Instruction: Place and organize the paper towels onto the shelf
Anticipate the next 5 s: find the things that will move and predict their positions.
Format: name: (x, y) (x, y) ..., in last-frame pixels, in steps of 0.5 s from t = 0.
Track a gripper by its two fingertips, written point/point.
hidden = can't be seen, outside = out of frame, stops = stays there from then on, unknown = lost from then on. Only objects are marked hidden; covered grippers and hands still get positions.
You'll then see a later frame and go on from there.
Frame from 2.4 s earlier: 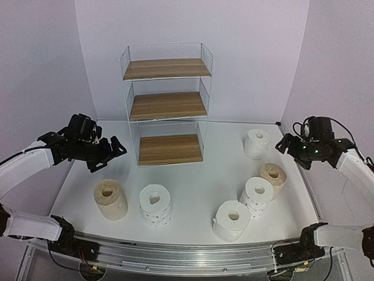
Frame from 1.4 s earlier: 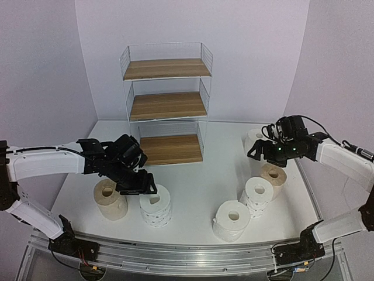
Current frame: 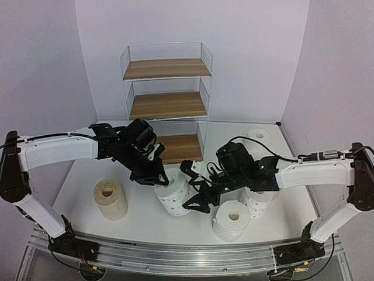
white patterned paper roll: (173, 192) (173, 192) (173, 191) (173, 181) (176, 159) (182, 145) (184, 143) stops
robot's left gripper: (162, 184)/(167, 184) (163, 185)/(168, 184) (162, 185)/(167, 185) (156, 168)/(178, 167) (117, 155)/(143, 149) (106, 163)/(131, 154) (104, 163)/(129, 153) (104, 165)/(128, 155) (115, 168)/(139, 161) (142, 168)/(164, 166) (153, 174)/(174, 174)
robot's right gripper: (184, 205)/(190, 183) (176, 200)/(186, 179) (178, 195)/(182, 187) (179, 183)/(185, 177) (180, 158)/(187, 155) (183, 147)/(190, 146) (182, 145)/(194, 143) (183, 152)/(201, 150) (187, 154)/(206, 151) (254, 172)/(273, 171) (263, 189)/(278, 191)

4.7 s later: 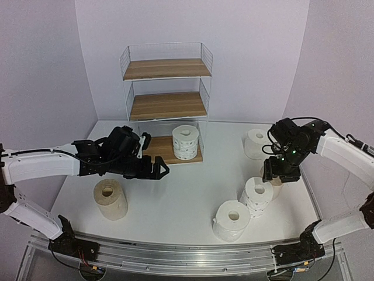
white patterned paper roll: (256, 198) (256, 198) (255, 194) (232, 181) (207, 174) (200, 178) (194, 183) (186, 183) (175, 172) stops
robot's left gripper: (146, 171)/(168, 171) (155, 174)/(176, 174) (164, 172)/(185, 170) (192, 160)/(212, 157) (187, 167)/(205, 166) (186, 170)/(203, 169) (186, 171)/(196, 171) (175, 178)/(184, 176) (162, 167)/(170, 162) stops
robot's right gripper: (264, 180)/(281, 181) (263, 191)/(277, 193) (263, 187)/(269, 189) (233, 169)/(238, 171) (215, 167)/(221, 168) (208, 170)/(214, 171) (201, 169)/(212, 171) (199, 172)/(214, 164) (190, 185)/(198, 168) (177, 178)/(186, 160) (172, 175)/(183, 158)

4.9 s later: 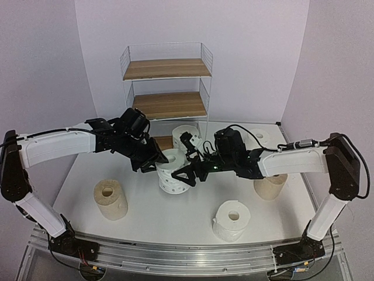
white patterned paper roll: (173, 172) (172, 173) (171, 175) (166, 168) (157, 154) (153, 148) (153, 146) stops
robot's left gripper: (160, 168)/(167, 162) (159, 169)/(166, 163) (156, 171)/(168, 163) (138, 159)/(160, 144) (96, 164)/(119, 147) (89, 167)/(111, 150) (89, 171)/(111, 154) (88, 171)/(110, 154) (89, 171)/(111, 154) (100, 170)/(122, 154) (124, 170)/(145, 159)
robot's right gripper: (173, 175)/(184, 158) (173, 174)/(181, 162) (173, 174)/(179, 165) (169, 169)/(178, 162) (156, 151)/(167, 146) (153, 147)/(163, 142) (153, 146)/(164, 141) (151, 146)/(165, 140) (153, 155)/(170, 146) (163, 153)/(182, 145) (220, 174)/(238, 172)

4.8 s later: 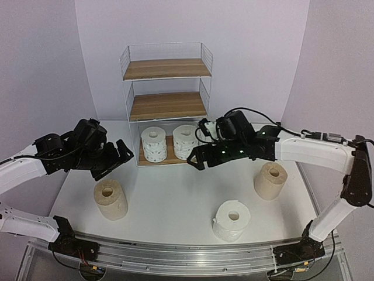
plain white paper roll: (231, 221) (231, 221) (231, 221) (232, 219) (214, 203) (196, 187) (196, 182) (188, 184) (186, 180) (189, 176) (187, 177)
robot's left gripper: (111, 169)/(132, 155) (140, 175)/(162, 167) (155, 177)/(176, 173) (159, 178)/(179, 174) (181, 171)/(201, 167) (176, 179)/(196, 176) (180, 176)/(196, 174) (179, 176)/(188, 174) (170, 177)/(178, 173) (176, 171)/(182, 167) (175, 171)/(182, 166)
robot's right gripper: (189, 160)/(209, 155) (231, 203)/(247, 200) (237, 212)/(251, 208) (236, 213)/(246, 209) (217, 189)/(222, 188) (203, 179)/(209, 179) (203, 175)/(210, 175) (194, 176)/(210, 173) (210, 199)/(217, 177) (198, 187)/(205, 164) (193, 187)/(200, 165)

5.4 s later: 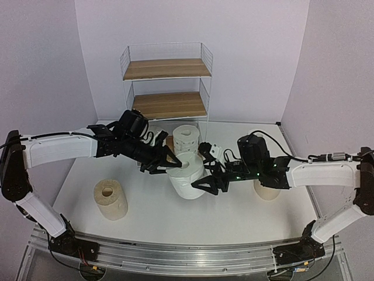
plain white paper roll: (186, 176) (186, 175) (187, 150) (187, 123) (183, 106) (181, 102) (183, 99) (186, 98) (189, 96) stops
robot's left gripper: (174, 170)/(181, 166) (173, 170)/(181, 164) (164, 141)/(184, 129) (125, 145)/(147, 132) (101, 168)/(123, 154) (99, 172)/(120, 158) (96, 177)/(117, 162) (96, 178)/(117, 163) (97, 179)/(119, 164) (97, 180)/(119, 165) (92, 191)/(114, 176)
robot's right gripper: (193, 184)/(199, 167) (194, 179)/(198, 171) (194, 174)/(198, 166) (195, 136)/(204, 129) (183, 113)/(194, 108) (182, 106)/(193, 101) (184, 99)/(196, 97) (186, 98)/(202, 96) (183, 100)/(203, 98) (185, 97)/(207, 96) (193, 115)/(214, 114)

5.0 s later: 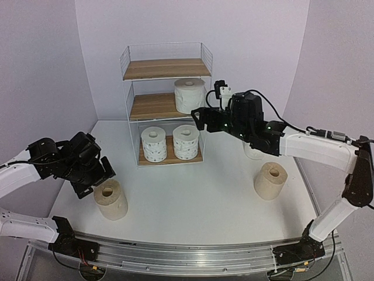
plain white paper roll: (257, 144) (257, 144) (257, 144) (256, 143) (256, 145) (242, 154) (213, 168) (210, 176) (210, 180) (212, 183) (215, 180)
robot's left gripper: (92, 190)/(114, 174) (95, 193)/(117, 178) (100, 190)/(122, 175) (101, 188)/(122, 172) (106, 184)/(127, 170) (147, 170)/(166, 170) (182, 168)/(188, 181) (190, 171)/(196, 183) (195, 176)/(198, 186) (197, 182)/(198, 184) (199, 180)/(200, 183)
robot's right gripper: (193, 113)/(214, 112) (220, 139)/(241, 139) (264, 133)/(279, 141) (260, 134)/(270, 139) (262, 138)/(267, 141) (256, 138)/(261, 142) (220, 157)/(222, 160) (214, 162)/(216, 166) (214, 166)/(217, 170) (216, 167)/(219, 171) (219, 150)/(226, 155)

